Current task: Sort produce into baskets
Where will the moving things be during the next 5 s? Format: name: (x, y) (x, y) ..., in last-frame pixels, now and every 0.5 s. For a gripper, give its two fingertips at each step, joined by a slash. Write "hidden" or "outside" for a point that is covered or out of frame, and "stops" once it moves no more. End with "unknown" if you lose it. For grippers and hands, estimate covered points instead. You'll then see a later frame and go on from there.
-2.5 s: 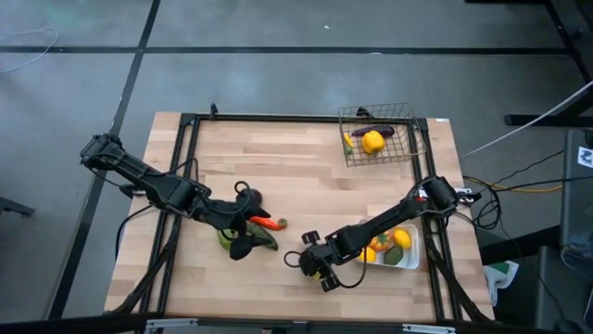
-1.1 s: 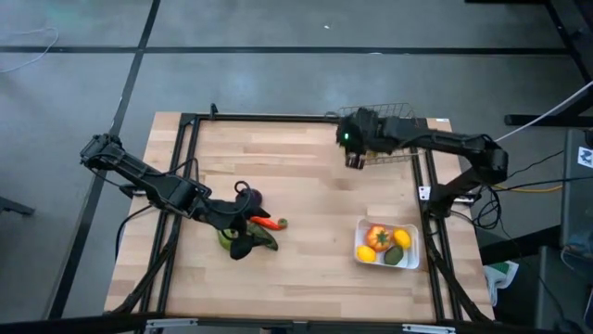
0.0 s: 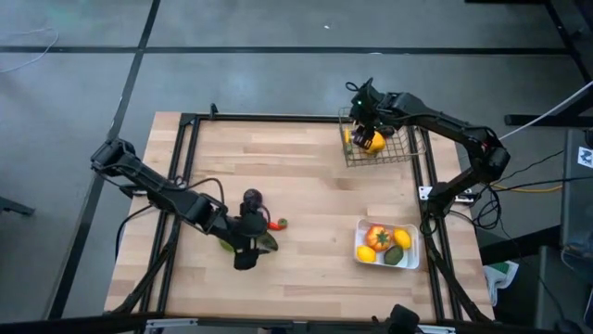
dark green cucumber: (262, 236) (262, 236) hidden hidden hidden hidden hidden hidden (327, 229) (349, 223) (359, 221)
robot's left gripper: (269, 228)/(269, 252) (265, 232)/(261, 255) (265, 231)/(263, 248) (269, 231)/(268, 242) (272, 236)/(271, 241) (272, 232)/(270, 243) (272, 233)/(271, 242) (288, 237)/(288, 243) (337, 218)/(338, 225) (367, 218)/(368, 225) (378, 214)/(379, 220)
robot's right gripper: (362, 130)/(368, 120) (362, 130)/(368, 120) (361, 131)/(367, 121) (363, 140)/(369, 131) (378, 136)/(384, 127) stops

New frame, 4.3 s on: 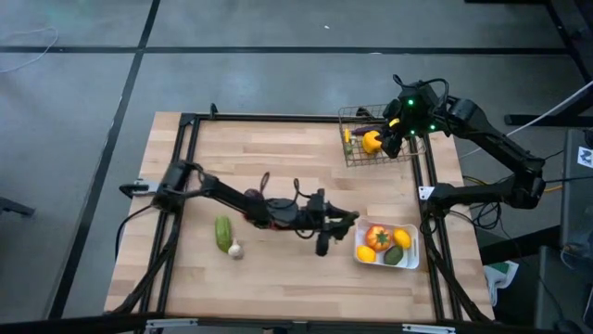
dark green cucumber: (345, 224) (355, 222) (366, 220) (368, 221) (369, 226) stops
robot's left gripper: (353, 216)/(354, 223) (377, 216)/(379, 223) (377, 211)/(379, 218) (377, 212)/(378, 219) (377, 210)/(379, 221) (377, 206)/(379, 220) (303, 192)/(301, 206) (266, 205)/(263, 217) (264, 212)/(261, 223) (266, 217)/(263, 227) (265, 219)/(263, 226)
robot's right gripper: (375, 138)/(381, 129) (375, 138)/(381, 129) (375, 138)/(381, 129) (375, 138)/(381, 129) (375, 138)/(381, 129) (378, 139)/(383, 130) (361, 153)/(364, 142) (349, 168)/(351, 156) (345, 178)/(347, 166) (332, 193)/(334, 182) (334, 195)/(336, 185)

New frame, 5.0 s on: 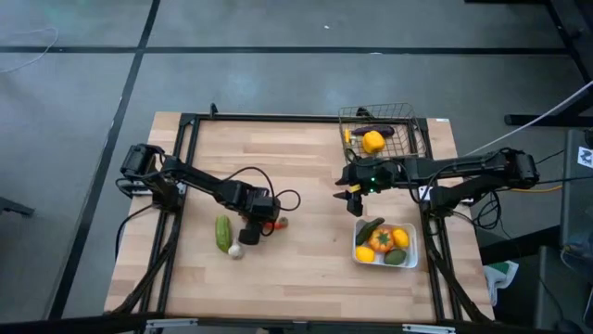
orange carrot: (262, 221) (262, 223) (284, 219) (306, 214) (311, 210) (317, 206) (319, 203) (323, 204) (342, 215) (360, 226) (371, 235)
robot's left gripper: (265, 219)/(263, 226) (267, 221)/(266, 227) (282, 221)/(281, 227) (307, 213)/(306, 220) (318, 203)/(318, 210) (321, 202)/(320, 209) (321, 201)/(321, 208) (321, 201)/(321, 208) (321, 197)/(321, 211) stops
robot's right gripper: (334, 195)/(336, 185) (334, 195)/(336, 185) (335, 204)/(335, 193) (331, 210)/(329, 199) (329, 210)/(326, 198) (327, 207)/(325, 195) (326, 205)/(325, 196) (326, 203)/(325, 198) (336, 202)/(335, 197) (366, 212)/(365, 207) (376, 237)/(375, 232)

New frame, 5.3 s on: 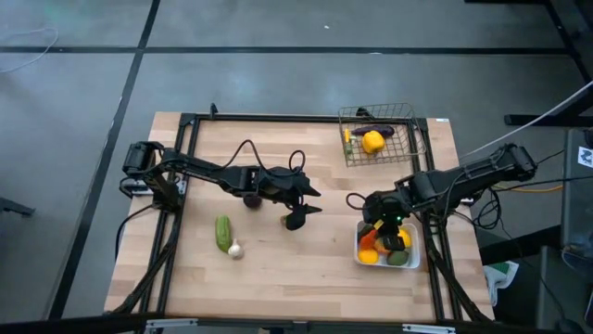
orange carrot: (371, 238) (371, 238) (370, 237) (370, 237) (370, 236) (370, 225) (373, 169) (369, 153) (363, 147) (361, 153) (362, 156)
robot's right gripper: (375, 237)/(374, 232) (375, 237)/(374, 232) (375, 240)/(373, 226) (375, 240)/(373, 226) (374, 236)/(374, 230) (374, 230)/(374, 226) (381, 176)/(382, 172) (381, 138)/(382, 135) (367, 149)/(369, 145) (375, 148)/(379, 136) (384, 181)/(387, 169)

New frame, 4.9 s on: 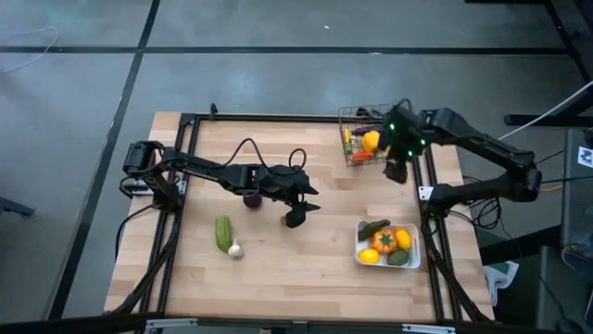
dark green cucumber: (372, 228) (372, 228) (372, 228) (372, 228) (372, 228) (369, 229) (369, 196) (370, 163) hidden hidden hidden
robot's right gripper: (383, 172)/(386, 160) (388, 214)/(388, 201) (386, 228)/(384, 215) (383, 231)/(381, 217) (382, 229)/(381, 219) (381, 225)/(380, 222) (388, 212)/(387, 208) (387, 164)/(388, 160) (392, 142)/(394, 138) (390, 147)/(392, 143) (385, 156)/(386, 152)

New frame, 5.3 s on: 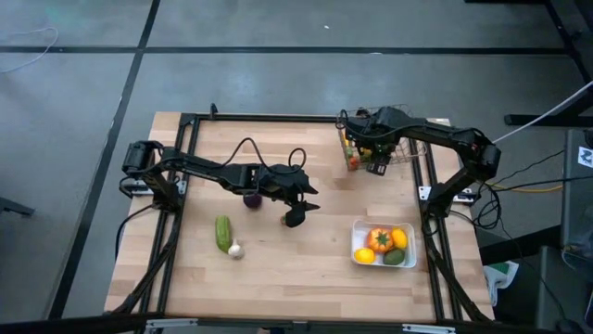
light green gourd: (223, 235) (223, 235) (223, 235) (223, 235) (222, 236) (222, 236) (226, 236) (232, 235) (237, 235) (296, 180) (319, 144)
robot's left gripper: (318, 194)/(319, 207) (292, 183)/(293, 196) (244, 194)/(250, 205) (212, 214)/(225, 218) (214, 227)/(227, 229) (216, 226)/(228, 228) (218, 226)/(229, 228) (222, 225)/(231, 227) (239, 222)/(247, 225) (295, 171)/(299, 178) (316, 136)/(321, 143)
robot's right gripper: (383, 157)/(386, 148) (382, 158)/(386, 148) (382, 158)/(386, 148) (382, 158)/(386, 148) (382, 158)/(386, 148) (382, 158)/(386, 148) (382, 157)/(387, 147) (381, 148)/(386, 137) (377, 156)/(382, 145) (357, 167)/(360, 156) (343, 166)/(346, 154)

